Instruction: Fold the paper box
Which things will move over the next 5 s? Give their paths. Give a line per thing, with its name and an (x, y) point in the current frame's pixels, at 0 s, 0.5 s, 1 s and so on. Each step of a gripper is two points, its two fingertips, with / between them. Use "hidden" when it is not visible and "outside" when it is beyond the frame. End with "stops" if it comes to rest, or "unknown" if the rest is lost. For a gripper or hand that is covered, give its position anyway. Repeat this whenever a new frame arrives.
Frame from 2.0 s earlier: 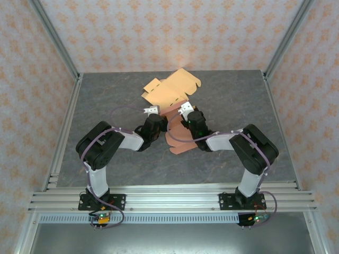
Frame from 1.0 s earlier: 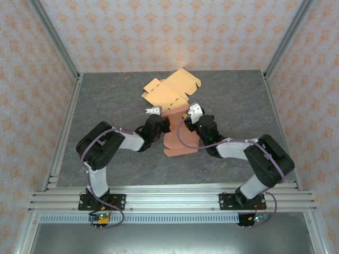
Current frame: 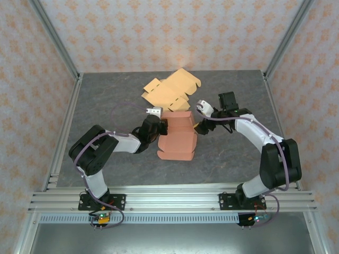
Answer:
pink paper box: (177, 135) (178, 135) (175, 130) (170, 124) (166, 123) (166, 120) (170, 126) (175, 138) (173, 142) stops
robot's left gripper: (165, 120)/(165, 120) (167, 119)/(168, 119) (160, 119)/(161, 119) (155, 131)/(155, 130) (152, 132)/(152, 131) (150, 138)/(154, 122) (117, 128)/(132, 124) (138, 130)/(156, 134) (131, 135)/(147, 131) (134, 139)/(150, 136) (140, 143)/(154, 143)
robot's right gripper: (194, 127)/(201, 115) (192, 127)/(194, 121) (193, 113)/(207, 102) (198, 121)/(212, 126) (178, 141)/(187, 142) (182, 130)/(182, 130) (194, 130)/(194, 130) (203, 127)/(203, 127) (187, 132)/(188, 121) (196, 118)/(206, 109) (181, 127)/(190, 120)

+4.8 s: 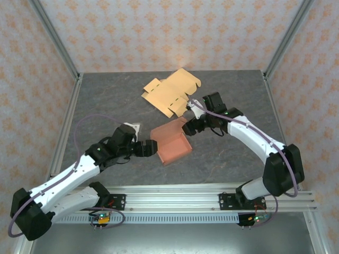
pink paper box: (171, 141) (170, 142) (171, 142) (168, 139) (168, 138) (171, 138) (173, 138) (173, 139) (175, 139) (177, 139) (179, 139)
robot's left gripper: (140, 145)/(156, 145) (150, 140)/(155, 139) (152, 137)/(153, 137) (151, 131)/(151, 131) (153, 139)/(154, 138) (153, 137)/(153, 137) (156, 136)/(156, 135) (156, 135)/(156, 135) (159, 135)/(162, 134) (150, 136)/(164, 134) (148, 136)/(165, 135)
robot's right gripper: (184, 128)/(194, 120) (179, 126)/(182, 124) (181, 129)/(182, 129) (180, 125)/(180, 125) (178, 128)/(183, 126) (186, 125)/(202, 123) (196, 111)/(208, 125) (186, 122)/(196, 130) (186, 129)/(195, 135) (188, 130)/(197, 136) (191, 135)/(201, 141)

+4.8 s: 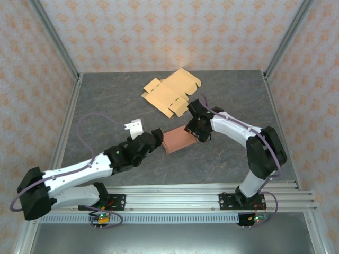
pink paper box: (179, 139) (180, 139) (181, 138) (182, 136) (182, 133) (182, 132) (182, 130) (183, 128) (184, 132) (185, 136) (185, 137)
robot's left gripper: (142, 134)/(158, 130) (153, 132)/(170, 132) (162, 142)/(172, 140) (165, 138)/(169, 135) (166, 135)/(168, 133) (166, 135)/(168, 133) (167, 133)/(168, 132) (158, 136)/(165, 131) (148, 133)/(159, 143) (165, 141)/(171, 156) (172, 137)/(176, 148)
robot's right gripper: (189, 131)/(198, 137) (191, 136)/(201, 143) (189, 136)/(198, 142) (189, 134)/(200, 143) (189, 130)/(198, 139) (190, 127)/(201, 134) (185, 129)/(193, 135) (185, 128)/(189, 132) (190, 133)/(194, 139) (190, 134)/(193, 141) (188, 136)/(191, 143)

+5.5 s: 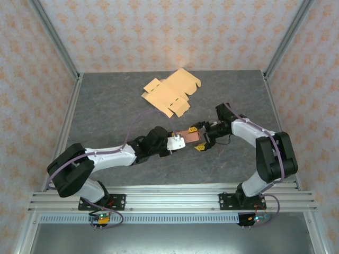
robot's left gripper: (175, 137)/(177, 144) (170, 140)/(172, 148) (172, 138)/(173, 145) (173, 137)/(174, 145) (173, 136)/(174, 144) (172, 135)/(175, 144) (165, 122)/(174, 132) (153, 126)/(162, 129) (163, 126)/(172, 129) (170, 127)/(173, 128) (163, 119)/(174, 122)
robot's right gripper: (189, 133)/(195, 146) (200, 129)/(207, 143) (203, 133)/(208, 136) (197, 134)/(201, 135) (197, 131)/(199, 131) (197, 130)/(197, 130) (199, 133)/(199, 133) (201, 132)/(201, 132) (203, 130)/(203, 130) stops

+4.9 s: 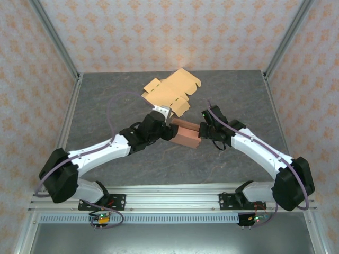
pink paper box: (185, 133) (186, 134) (187, 136) (189, 138) (189, 140) (189, 139) (188, 141) (187, 141) (188, 138) (191, 136) (193, 135)
robot's left gripper: (165, 122)/(175, 126) (170, 121)/(175, 123) (174, 123)/(174, 123) (175, 131)/(175, 131) (173, 132)/(173, 132) (172, 132)/(172, 132) (172, 132)/(172, 132) (172, 132)/(172, 132) (164, 131)/(176, 134) (151, 117)/(170, 117) (162, 122)/(179, 121)
robot's right gripper: (205, 130)/(205, 130) (205, 130)/(205, 130) (206, 130)/(206, 130) (207, 131)/(207, 131) (206, 131)/(216, 133) (209, 125)/(217, 145) (201, 133)/(202, 153) (200, 138)/(200, 149) (204, 135)/(204, 143) (206, 133)/(206, 141) (206, 133)/(206, 141)

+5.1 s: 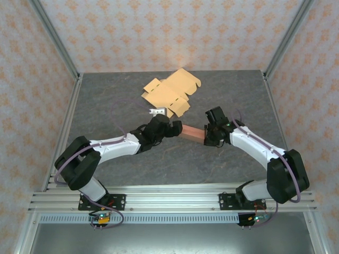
pink paper box: (194, 134) (197, 130) (196, 131) (193, 139) (193, 145) (197, 155) (198, 157) (195, 153) (192, 148) (189, 146) (187, 144)
robot's left gripper: (161, 125)/(178, 124) (166, 127)/(182, 124) (162, 121)/(180, 122) (168, 126)/(183, 136) (175, 129)/(186, 143) (173, 127)/(184, 142) (177, 134)/(186, 150) (179, 149)/(181, 169) (170, 137)/(176, 155) (168, 123)/(183, 133) (172, 140)/(182, 142)
robot's right gripper: (207, 132)/(206, 140) (210, 128)/(210, 138) (208, 127)/(210, 135) (202, 135)/(207, 141) (202, 132)/(208, 139) (203, 132)/(208, 139) (207, 128)/(216, 137) (207, 148)/(219, 157) (199, 134)/(209, 144) (201, 131)/(210, 141) (195, 134)/(202, 141)

